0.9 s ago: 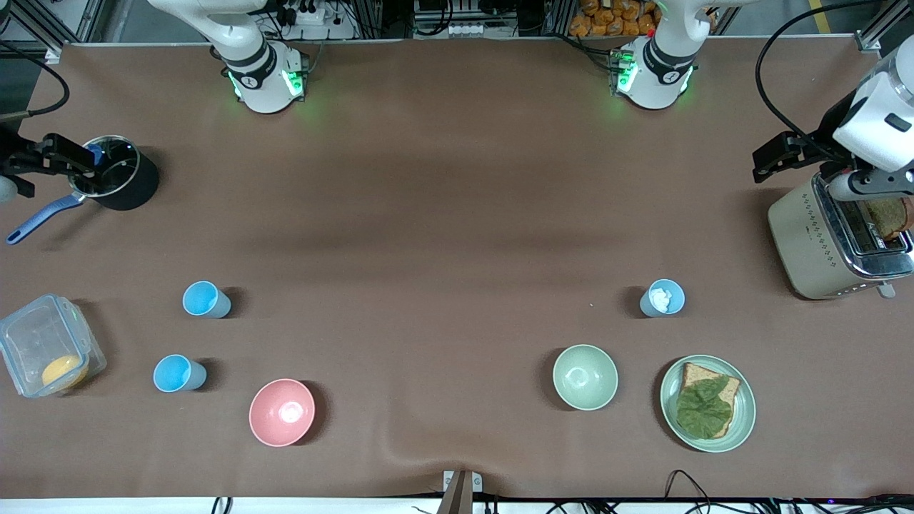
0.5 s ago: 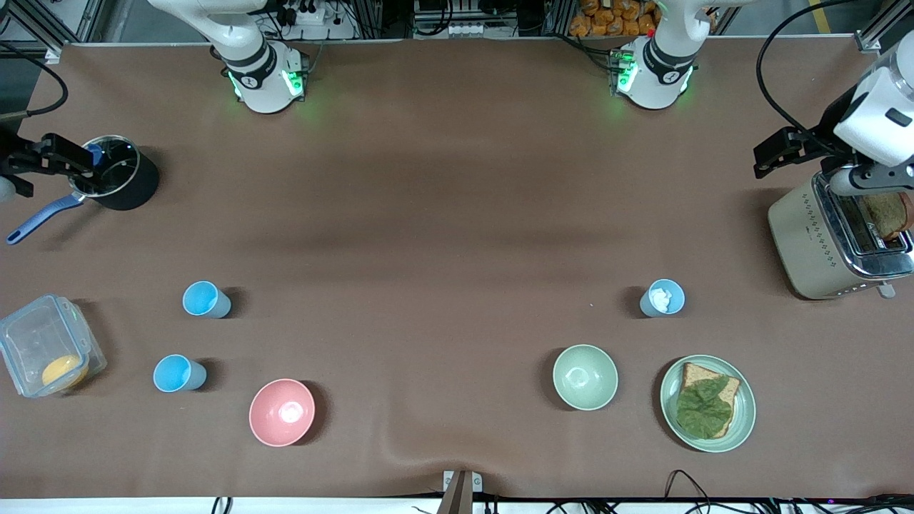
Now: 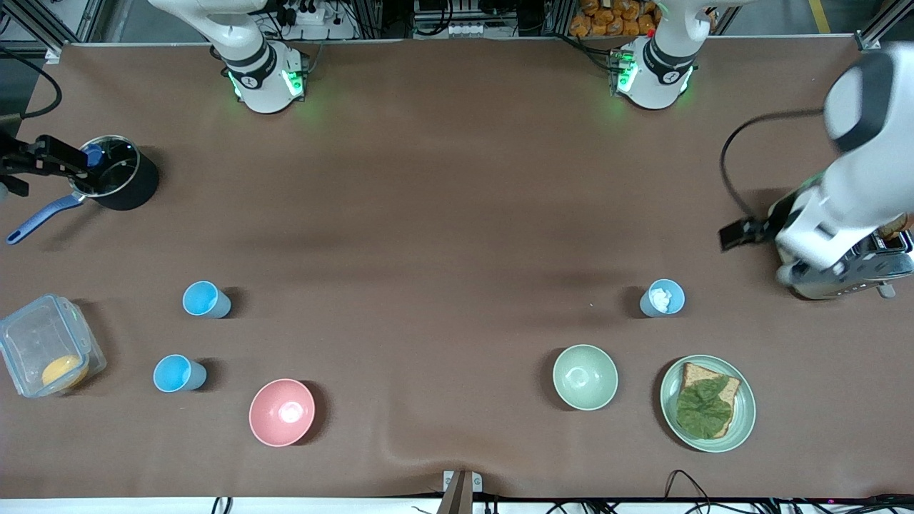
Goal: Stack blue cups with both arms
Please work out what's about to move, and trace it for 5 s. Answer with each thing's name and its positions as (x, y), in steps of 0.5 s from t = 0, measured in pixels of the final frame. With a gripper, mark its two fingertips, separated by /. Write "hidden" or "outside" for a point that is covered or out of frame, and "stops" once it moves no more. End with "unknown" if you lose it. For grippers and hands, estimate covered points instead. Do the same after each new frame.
blue cup with white contents: (663, 298) (663, 298) (663, 298) (638, 293) (590, 280) (499, 250) (463, 238) stops
empty blue cup: (206, 300) (206, 300) (206, 300) (206, 300) (206, 299) (206, 297) (204, 292) (209, 287) (248, 276) (325, 250) (379, 241)
robot's left gripper: (725, 246)/(777, 242) (682, 287)/(724, 283) (664, 288)/(694, 286) (672, 296)/(673, 295) (593, 278)/(594, 278) (483, 237)/(485, 237) (464, 243)/(481, 241) (481, 256)/(524, 249) (593, 244)/(646, 239) (697, 248)/(753, 239) (722, 242)/(780, 234)
robot's right gripper: (32, 191)/(93, 183) (103, 239)/(150, 232) (131, 299)/(177, 291) (147, 306)/(187, 303) (154, 302)/(192, 298) (181, 300)/(199, 298) (194, 296)/(196, 296) (189, 294)/(192, 294) (229, 285)/(231, 285) (332, 243)/(334, 243) (417, 221)/(419, 221)

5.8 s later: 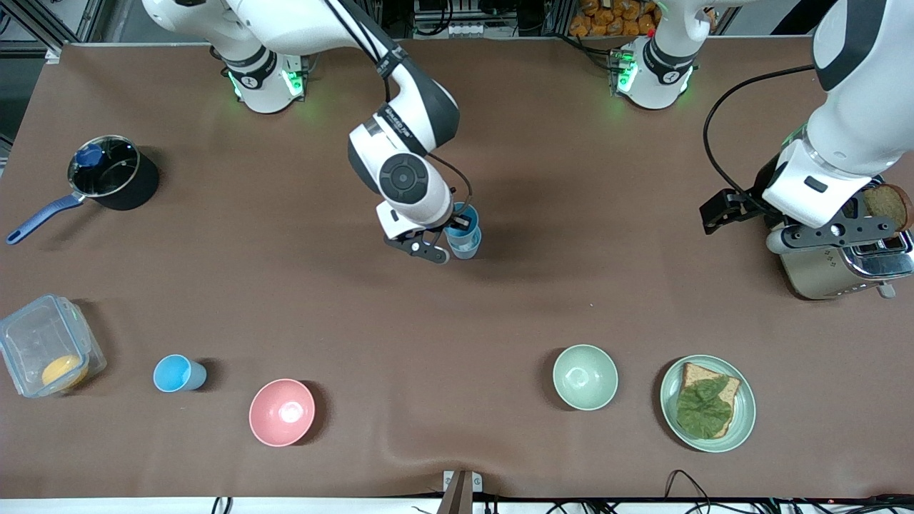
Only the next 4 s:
robot's left gripper: (708, 230)/(764, 224) (706, 228)/(762, 222) (703, 226)/(759, 220) (729, 226)/(785, 217) (752, 229)/(807, 218) (765, 228)/(820, 216) (766, 197)/(825, 188) (753, 170)/(816, 166) (768, 168)/(828, 167)
robot's right gripper: (446, 220)/(448, 221) (449, 223)/(451, 224) (437, 222)/(458, 230) (370, 239)/(406, 259) (257, 283)/(297, 297) (202, 259)/(244, 268) (156, 228)/(199, 231) (105, 219)/(153, 220) (44, 192)/(102, 185)

